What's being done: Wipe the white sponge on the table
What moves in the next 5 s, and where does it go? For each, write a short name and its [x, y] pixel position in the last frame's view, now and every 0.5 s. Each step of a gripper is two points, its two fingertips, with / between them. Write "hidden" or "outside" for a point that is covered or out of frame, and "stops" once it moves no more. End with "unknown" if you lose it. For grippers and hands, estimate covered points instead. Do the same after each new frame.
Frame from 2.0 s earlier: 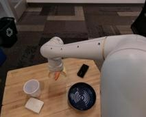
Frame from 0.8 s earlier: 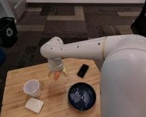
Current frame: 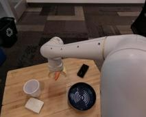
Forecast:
robot's right gripper: [52, 76]/[66, 75] [52, 76]/[66, 75] [52, 76]/[66, 75] [52, 76]/[66, 75] [52, 76]/[66, 75] [52, 76]/[66, 75] [52, 76]/[66, 75] [52, 76]/[66, 75] [52, 78]/[66, 75] [50, 81]/[64, 77] [45, 85]/[57, 76]

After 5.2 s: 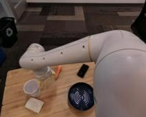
robot's right gripper: [43, 87]/[55, 76] [38, 93]/[50, 80] [33, 98]/[44, 84] [33, 98]/[44, 84] [33, 98]/[44, 84] [30, 106]/[42, 90] [30, 113]/[42, 97] [30, 112]/[42, 97] [29, 112]/[41, 97] [30, 113]/[41, 98] [32, 113]/[42, 98]

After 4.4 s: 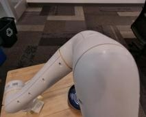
white sponge: [34, 105] [34, 105] [34, 105] [35, 106] [34, 108] [32, 112] [27, 113] [24, 109] [27, 112] [25, 115] [22, 116]
robot's right gripper: [29, 113]/[41, 98] [32, 113]/[42, 98] [33, 110]/[40, 98] [36, 105]/[37, 104] [41, 107]/[42, 106] [39, 115]/[40, 114] [20, 114]/[20, 113] [22, 110]/[23, 108] [24, 116]/[25, 115] outside outside

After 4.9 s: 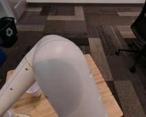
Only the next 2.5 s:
white sponge: [22, 116] hidden hidden hidden [28, 115] hidden

